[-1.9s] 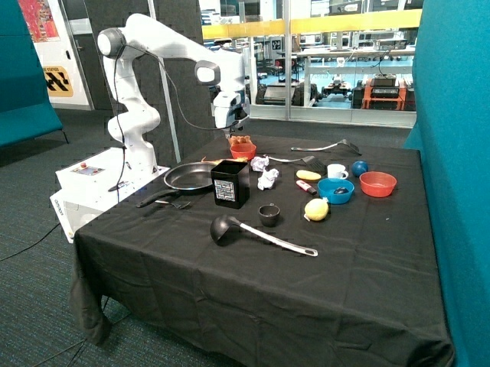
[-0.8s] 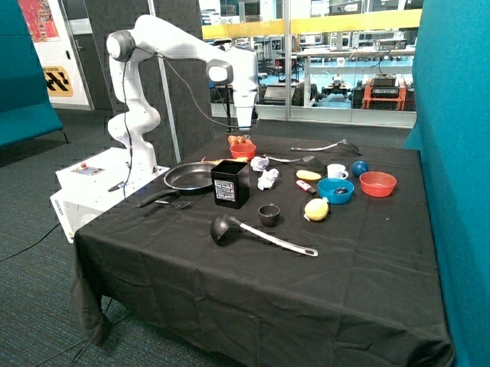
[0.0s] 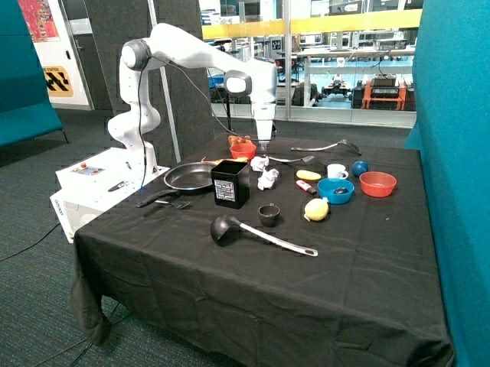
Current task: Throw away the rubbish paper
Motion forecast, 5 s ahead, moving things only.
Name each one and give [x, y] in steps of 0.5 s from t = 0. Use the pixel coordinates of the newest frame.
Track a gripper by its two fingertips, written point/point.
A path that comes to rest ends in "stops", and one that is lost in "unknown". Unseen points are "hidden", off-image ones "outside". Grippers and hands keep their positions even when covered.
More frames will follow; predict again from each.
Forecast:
crumpled white paper: [268, 179] [268, 179] [268, 179] [268, 179] [268, 179] [268, 179] [267, 179] [266, 179] [264, 177] [260, 159] [241, 144]
gripper: [263, 149]/[263, 142] [271, 160]/[270, 152] [273, 166]/[271, 157] [271, 173]/[270, 164] [268, 178]/[267, 169] [267, 179]/[266, 170] [267, 179]/[267, 172] [266, 176]/[266, 176] [263, 173]/[263, 172] [260, 155]/[260, 155] [242, 137]/[242, 137]

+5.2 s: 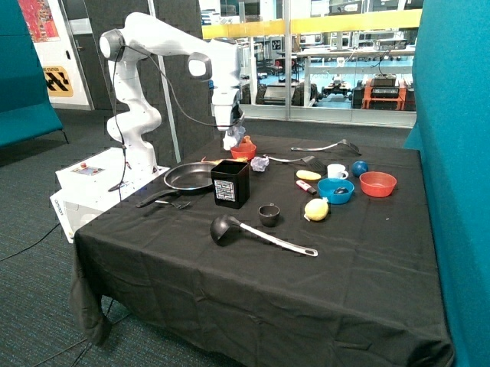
crumpled white paper: [234, 138] [224, 140] [227, 151] [230, 160] [232, 163] hidden hidden hidden hidden hidden hidden
gripper: [232, 135]/[232, 135] [221, 137]/[221, 137] [223, 149]/[223, 149] [225, 158]/[226, 157] [227, 160]/[228, 158] [225, 161]/[230, 156] [229, 155]/[232, 148] [235, 147]/[236, 140] [240, 141]/[240, 136] [246, 143]/[249, 137] [252, 148]/[256, 142]

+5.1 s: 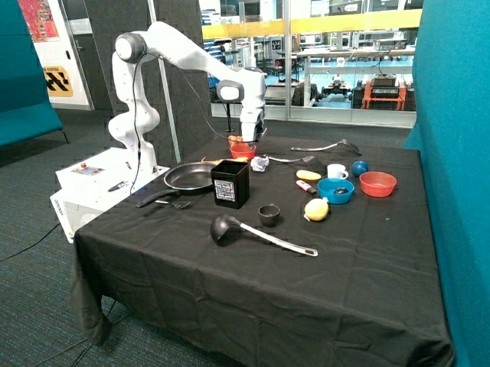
crumpled white paper: [260, 164] [260, 164] [260, 164] [260, 164] [260, 164] [260, 164] [261, 164] [262, 164] [261, 161] [260, 153] [254, 138]
gripper: [253, 149]/[257, 143] [256, 156]/[261, 149] [259, 162]/[263, 155] [262, 163]/[266, 157] [263, 165]/[266, 158] [263, 166]/[266, 159] [263, 166]/[266, 160] [263, 166]/[264, 163] [263, 164]/[263, 163] [261, 154]/[262, 153] [256, 139]/[256, 139]

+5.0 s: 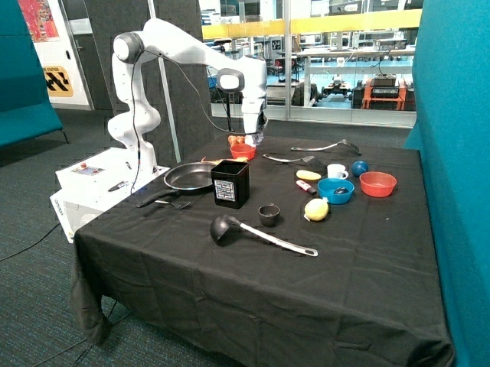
crumpled white paper: [254, 138] [243, 135] [233, 139] [227, 146] [225, 152] [224, 157] [223, 160] [224, 162] [225, 164] [226, 167] [227, 171]
gripper: [256, 139]/[256, 139] [245, 135]/[246, 134] [235, 137]/[236, 136] [228, 147]/[229, 146] [225, 155]/[227, 154] [224, 159]/[226, 158] [223, 160]/[225, 159] [225, 162]/[227, 160] [226, 163]/[229, 161] [223, 166]/[234, 158] [225, 163]/[235, 155]

